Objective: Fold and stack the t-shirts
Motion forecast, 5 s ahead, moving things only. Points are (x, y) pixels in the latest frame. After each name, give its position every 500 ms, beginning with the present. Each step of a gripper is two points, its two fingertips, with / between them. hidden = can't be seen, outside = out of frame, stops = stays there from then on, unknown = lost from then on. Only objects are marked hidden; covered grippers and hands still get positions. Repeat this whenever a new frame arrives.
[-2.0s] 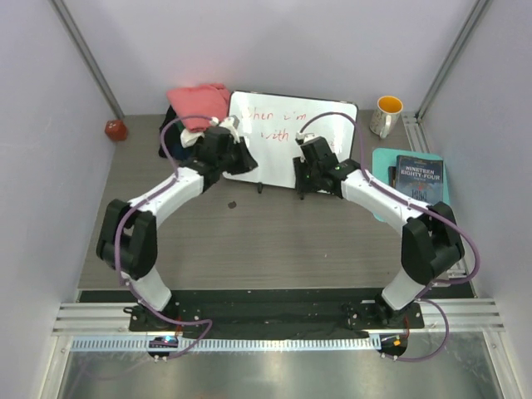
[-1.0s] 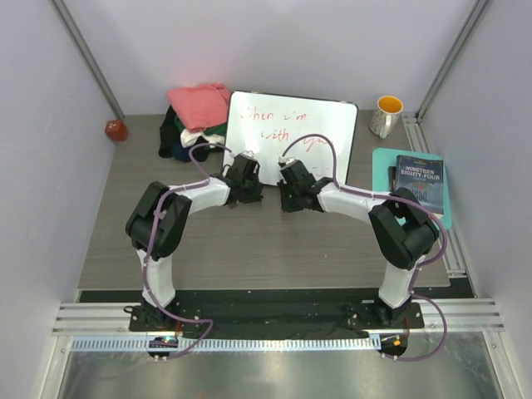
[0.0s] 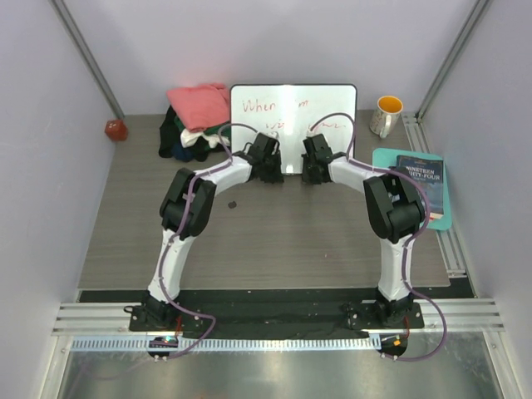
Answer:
whiteboard with red writing: (293, 130) (290, 119) (290, 119) (290, 119) (290, 119) (290, 119) (290, 119) (291, 118) (303, 114) (310, 113) (312, 112)
robot's left gripper: (282, 180)/(282, 180) (284, 170)/(284, 170) (266, 187)/(271, 186) (220, 159)/(230, 155) (221, 166)/(232, 161) (210, 162)/(221, 155) (218, 154)/(230, 147) (234, 154)/(246, 149) (255, 144)/(266, 141) stops
robot's right gripper: (307, 182)/(307, 182) (309, 174)/(309, 174) (301, 187)/(303, 187) (295, 180)/(301, 179) (304, 177)/(311, 177) (306, 179)/(313, 178) (308, 180)/(314, 180) (312, 183)/(319, 183) (315, 184)/(321, 184) stops

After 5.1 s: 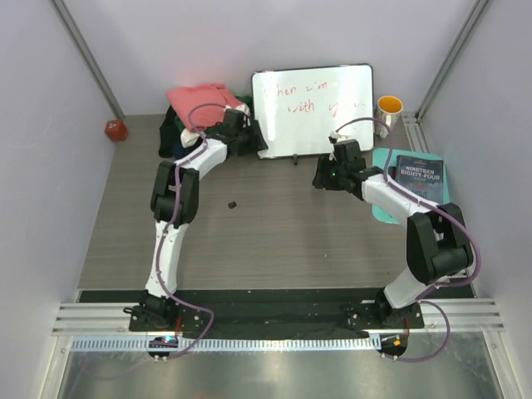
coral pink t-shirt: (205, 106) (205, 106) (205, 106) (205, 106) (205, 106) (205, 106) (205, 106) (209, 105) (184, 70) (191, 157) (234, 201)
robot's left gripper: (254, 150)/(267, 147) (210, 131)/(225, 125) (174, 182)/(192, 172) (165, 181)/(182, 170) (167, 145)/(182, 133) (181, 124)/(195, 113) (192, 125)/(200, 118) (195, 116)/(195, 116) (171, 42)/(171, 41) (187, 138)/(188, 138) (233, 184)/(233, 183)
robot's right gripper: (315, 183)/(326, 183) (305, 171)/(315, 172) (245, 104)/(258, 104) (246, 152)/(257, 153) (256, 162)/(265, 161) (266, 179)/(276, 179) (278, 178)/(287, 179) (280, 187)/(288, 188) stops

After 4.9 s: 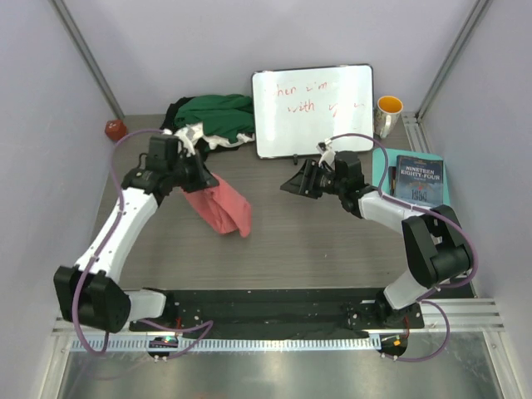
coral pink t-shirt: (219, 204) (265, 198) (254, 224) (253, 226) (253, 225) (252, 224) (266, 204) (268, 207) (263, 226) (262, 232) (263, 231)
robot's left gripper: (217, 183)/(218, 182) (246, 183)/(247, 182) (217, 253)/(232, 249) (210, 234)/(227, 229) (208, 238)/(225, 234) (209, 242)/(226, 238) (211, 238)/(227, 234) (205, 219)/(224, 214) (193, 214)/(213, 208) (194, 217)/(214, 211) (198, 222)/(218, 217)
robot's right gripper: (282, 187)/(290, 190) (284, 188)/(294, 191) (287, 195)/(298, 198) (279, 214)/(291, 217) (274, 208)/(284, 210) (274, 205)/(274, 205) (271, 188)/(271, 188) (260, 143)/(260, 143) (264, 206)/(264, 206) (267, 219)/(274, 217) (267, 214)/(273, 212)

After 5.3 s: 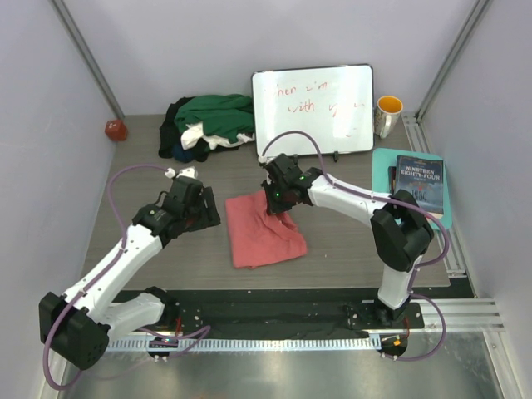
coral pink t-shirt: (263, 230) (262, 203) (260, 186) (250, 224) (252, 198) (295, 182) (285, 177) (279, 190) (279, 212) (278, 231) (278, 233)
robot's left gripper: (198, 222)/(218, 217) (198, 221)/(218, 216) (188, 216)/(209, 209) (193, 214)/(213, 207) (191, 209)/(211, 202) (193, 209)/(213, 202) (196, 211)/(216, 204) (198, 210)/(218, 202) (200, 206)/(220, 199) (210, 204)/(229, 198) (200, 200)/(220, 193)
robot's right gripper: (270, 212)/(270, 212) (250, 172)/(250, 172) (250, 136)/(250, 136) (289, 214)/(289, 214) (264, 100)/(264, 100) (310, 110)/(310, 110) (276, 110)/(276, 110) (266, 144)/(266, 144) (294, 221)/(294, 221) (293, 235)/(293, 235) (244, 245)/(252, 242)

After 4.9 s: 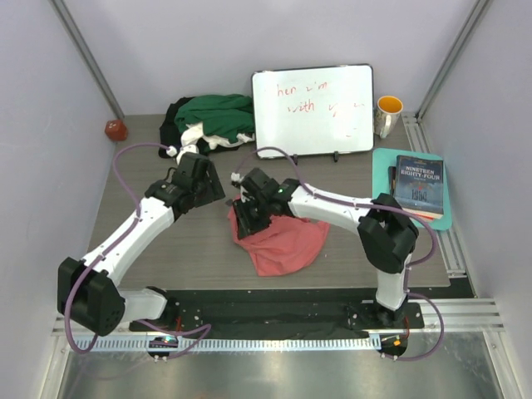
coral pink t-shirt: (278, 233) (278, 233) (278, 233) (278, 233) (278, 233) (278, 233) (278, 233) (278, 233) (278, 233) (277, 227) (275, 219)
robot's left gripper: (201, 199)/(221, 192) (200, 200)/(220, 194) (199, 206)/(219, 199) (199, 209)/(219, 202) (199, 210)/(219, 203) (201, 212)/(220, 206) (201, 213)/(220, 206) (201, 215)/(220, 208) (201, 215)/(221, 208) (204, 214)/(223, 208) (197, 209)/(217, 201)
robot's right gripper: (240, 236)/(248, 233) (258, 217)/(275, 210) (265, 221)/(281, 213) (273, 220)/(289, 213) (271, 227)/(286, 219) (265, 218)/(280, 210) (263, 221)/(277, 212) (274, 220)/(290, 212) (280, 220)/(280, 220) (262, 183)/(262, 183) (242, 146)/(242, 146)

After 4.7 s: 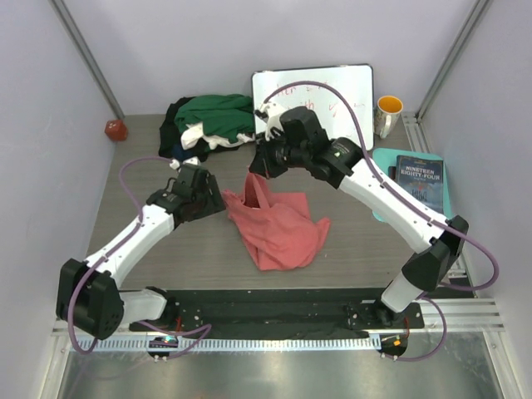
coral pink t-shirt: (276, 224) (275, 215) (274, 212) (274, 237) (274, 244) (274, 244) (274, 244) (274, 244) (274, 244) (274, 243) (285, 227)
robot's left gripper: (204, 212)/(223, 206) (192, 207)/(212, 200) (182, 200)/(203, 192) (184, 202)/(206, 194) (186, 207)/(207, 200) (187, 206)/(207, 199) (186, 208)/(206, 200) (186, 214)/(206, 206) (186, 213)/(207, 205) (188, 214)/(208, 206) (194, 216)/(214, 208)
robot's right gripper: (251, 169)/(251, 169) (242, 131)/(242, 131) (259, 139)/(259, 139) (247, 245)/(247, 245) (232, 249)/(236, 246) (232, 214)/(246, 206) (241, 217)/(256, 214) (247, 226)/(260, 223) (252, 232)/(254, 232) (253, 230)/(253, 230) (284, 166)/(284, 166)

